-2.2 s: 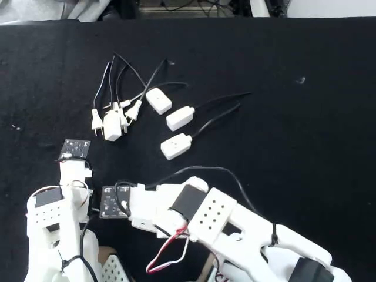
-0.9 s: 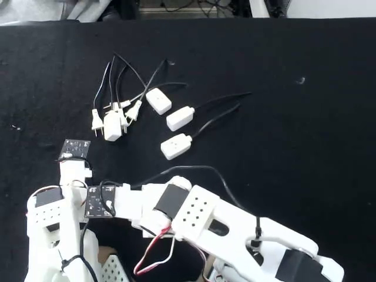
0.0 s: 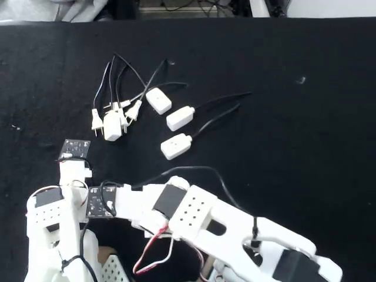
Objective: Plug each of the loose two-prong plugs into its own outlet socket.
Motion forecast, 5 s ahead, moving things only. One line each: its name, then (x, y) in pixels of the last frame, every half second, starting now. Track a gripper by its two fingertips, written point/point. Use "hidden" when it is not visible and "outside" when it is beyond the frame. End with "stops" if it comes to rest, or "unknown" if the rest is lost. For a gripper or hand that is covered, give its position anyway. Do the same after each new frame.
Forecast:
white two-prong plug with black cord: hidden hidden hidden hidden hidden hidden hidden (173, 202) (169, 179) (170, 177) (169, 175)
right gripper: (142, 220)/(143, 212) (142, 221)/(142, 213) (141, 221)/(142, 213) (143, 219)/(144, 211) (151, 214)/(153, 206) (160, 215)/(162, 206) (168, 215)/(171, 207) (171, 206)/(174, 197) (166, 182)/(171, 174) (167, 181)/(172, 173) (165, 179)/(170, 171)

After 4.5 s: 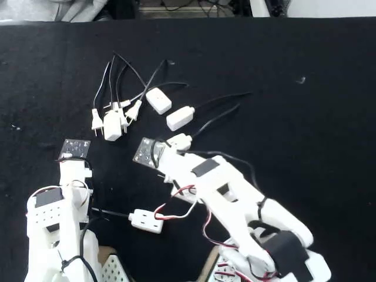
white two-prong plug with black cord: (170, 177) (169, 175) (165, 167) (159, 151) hidden hidden hidden hidden hidden hidden hidden
left gripper: (82, 191)/(88, 191) (80, 188)/(87, 188) (87, 172)/(94, 173) (108, 136)/(116, 140) (125, 133)/(133, 139) (141, 137)/(149, 147) (153, 141)/(161, 153) (152, 140)/(158, 149) (142, 139)/(149, 147) (111, 149)/(119, 153) (76, 182)/(83, 183)
right gripper: (167, 181)/(172, 173) (165, 179)/(170, 171) (162, 171)/(167, 163) (156, 155)/(161, 148) (157, 152)/(163, 144) (160, 151)/(166, 143) (162, 150)/(168, 143) (162, 150)/(168, 143) (165, 146)/(171, 139) (163, 157)/(167, 150) (147, 200)/(148, 191)

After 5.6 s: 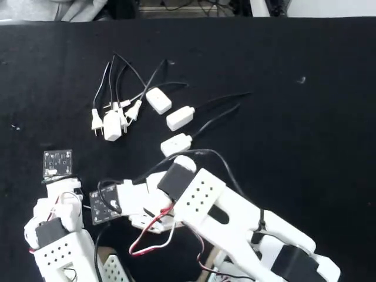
left gripper: (69, 192)/(76, 192) (68, 191)/(75, 191) (66, 170)/(73, 172) (95, 155)/(102, 156) (99, 159)/(106, 160) (120, 140)/(127, 142) (128, 139)/(135, 142) (132, 143)/(139, 147) (132, 143)/(139, 148) (133, 145)/(140, 149) (137, 148)/(144, 153)
right gripper: (146, 217)/(145, 208) (154, 203)/(154, 194) (130, 176)/(132, 167) (160, 183)/(163, 175) (182, 184)/(186, 176) (162, 170)/(167, 162) (159, 169)/(164, 161) (153, 169)/(158, 161) stops

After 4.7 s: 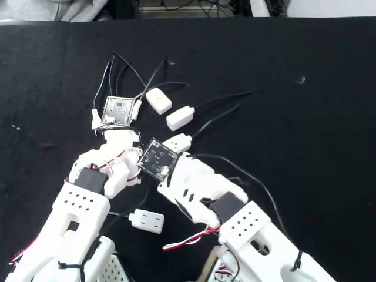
white two-prong plug with black cord: hidden hidden (159, 176) hidden hidden hidden hidden hidden hidden (170, 192) (169, 188)
left gripper: (133, 145)/(140, 149) (139, 150)/(146, 155) (119, 145)/(126, 149) (89, 166)/(96, 168) (70, 180)/(77, 179) (68, 181)/(74, 180) (65, 182)/(72, 181) stops
right gripper: (153, 168)/(158, 160) (153, 167)/(159, 160) (157, 180)/(163, 172) (153, 199)/(155, 190) (150, 209)/(150, 201) (148, 209)/(148, 200) (146, 208)/(146, 199) (149, 206)/(149, 197) (159, 201)/(161, 192) (168, 197)/(171, 188) (167, 193)/(170, 184)

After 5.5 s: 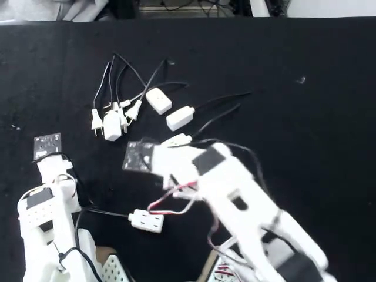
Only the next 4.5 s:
white two-prong plug with black cord: (168, 184) hidden hidden hidden hidden hidden hidden hidden (163, 149) (157, 168)
left gripper: (65, 183)/(71, 182) (84, 132)/(91, 132) (147, 129)/(154, 136) (149, 134)/(157, 141) (152, 137)/(160, 145) (155, 137)/(162, 144) (154, 136)/(162, 143) (153, 135)/(161, 142) (154, 133)/(162, 140) (147, 132)/(155, 140)
right gripper: (166, 189)/(169, 180) (162, 160)/(167, 152) (168, 143)/(174, 136) (166, 146)/(172, 139) (165, 149)/(171, 142) (166, 149)/(172, 142) (166, 149)/(172, 142) (166, 149)/(172, 142) (166, 149)/(176, 136) (166, 152)/(180, 136)

